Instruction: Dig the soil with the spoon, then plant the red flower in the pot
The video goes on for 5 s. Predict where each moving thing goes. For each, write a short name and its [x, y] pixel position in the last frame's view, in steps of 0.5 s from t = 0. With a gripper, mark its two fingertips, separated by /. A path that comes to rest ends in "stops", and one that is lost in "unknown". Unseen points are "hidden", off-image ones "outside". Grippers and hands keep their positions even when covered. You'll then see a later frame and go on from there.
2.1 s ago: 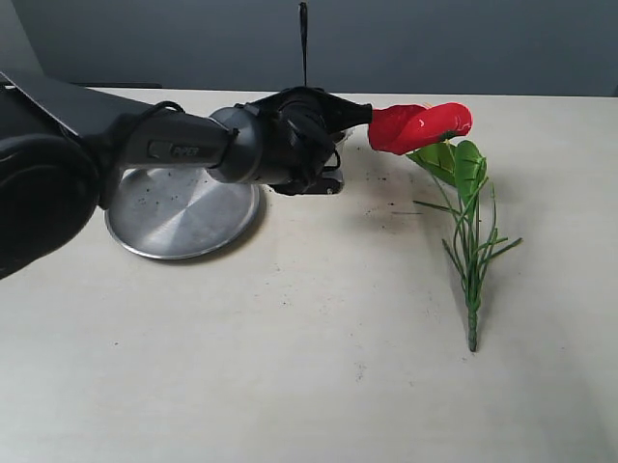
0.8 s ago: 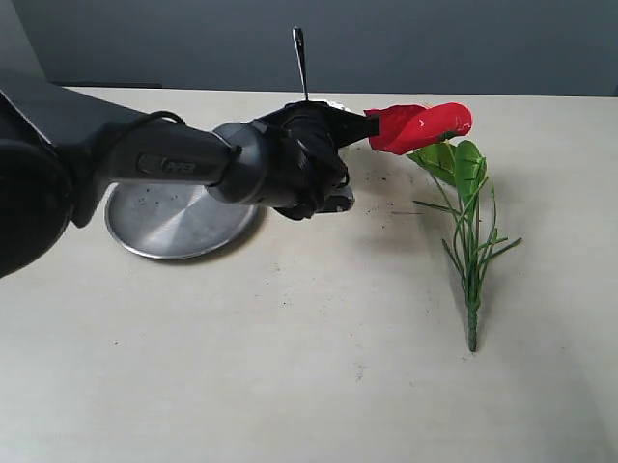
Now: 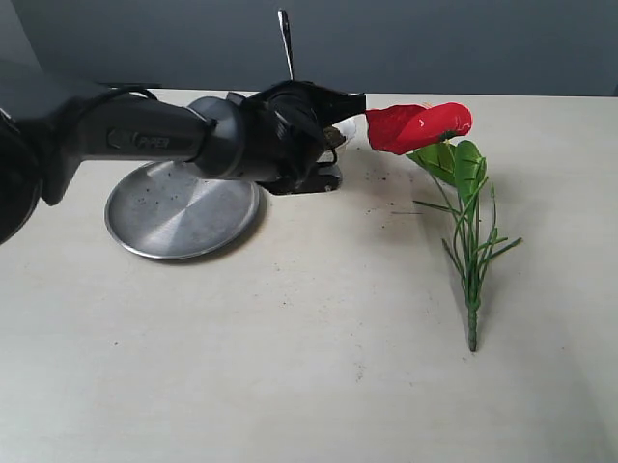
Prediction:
metal spoon: [294, 82] [298, 83] [301, 91] [301, 97] [297, 83] [294, 81] [295, 99] [296, 106] [293, 91] [289, 87] [285, 96]
robot's left gripper: [298, 96]/[296, 96] [307, 94]/[304, 94] [309, 115]/[307, 115] [305, 104]/[302, 104] [314, 81]/[311, 81] [304, 88]/[301, 88] [298, 116]/[295, 116] [292, 96]/[290, 96] [293, 75]/[290, 76] [283, 67]/[281, 68] [299, 94]/[297, 96]

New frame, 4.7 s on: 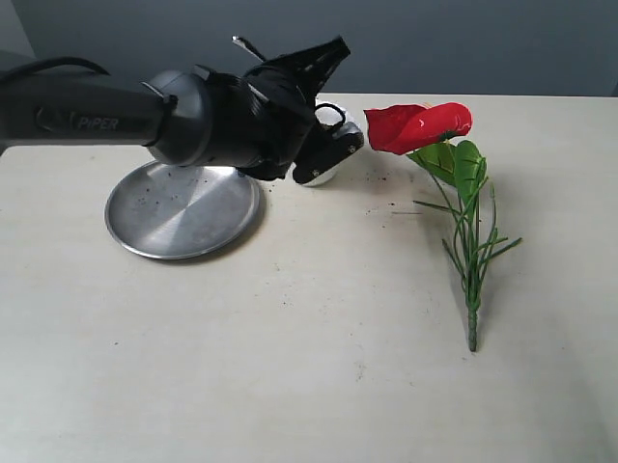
metal spoon: [286, 88] [284, 101] hidden hidden hidden hidden hidden hidden hidden [295, 98] [267, 81]
robot's left gripper: [287, 78]/[285, 79] [299, 94]/[297, 96] [292, 108]/[291, 110] [287, 107]/[287, 110] [287, 107]/[286, 110] [288, 107]/[287, 110] [292, 110]/[291, 113] [285, 111]/[285, 114] [292, 118]/[294, 120] [304, 80]/[307, 81] [269, 69]/[271, 70]

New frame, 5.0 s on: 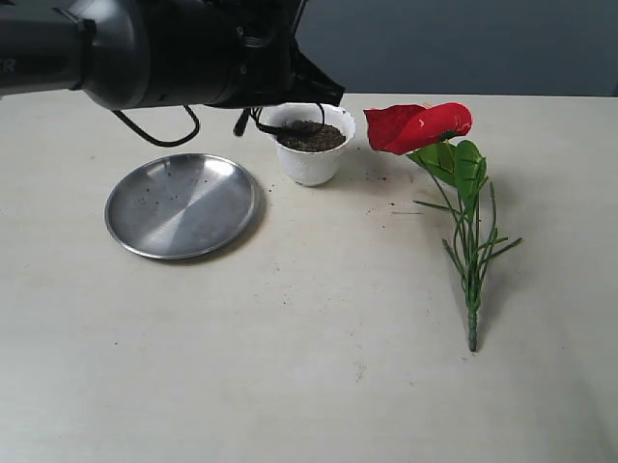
metal spoon: [267, 81] [178, 56] [181, 100] [185, 144] [181, 178] [191, 185] [187, 185] [181, 195] [183, 207] stops
robot's left gripper: [269, 69]/[271, 70] [173, 68]/[177, 68] [156, 109]/[159, 109] [185, 141]/[188, 141] [183, 179]/[185, 178] [191, 177]/[193, 176] [190, 176]/[192, 176] [182, 185]/[184, 185] [186, 192]/[189, 192] [187, 202]/[190, 201] [188, 204]/[190, 204]

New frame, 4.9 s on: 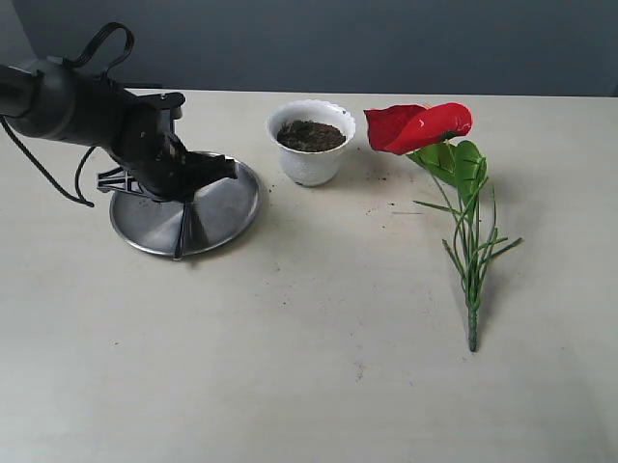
robot's left gripper: [188, 204]/[190, 204] [188, 205]/[190, 205] [180, 207]/[183, 207] [172, 204]/[202, 203] [127, 142]/[140, 143] outside outside outside outside stops

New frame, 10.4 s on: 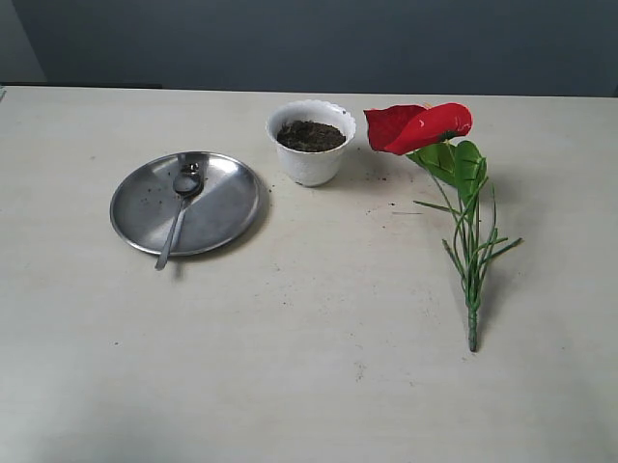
robot's right gripper: outside outside outside outside outside [550, 171]/[550, 171] [542, 163]/[543, 163] [494, 161]/[594, 185] [454, 210]/[548, 239] [447, 204]/[536, 219] [407, 257]/[490, 274]

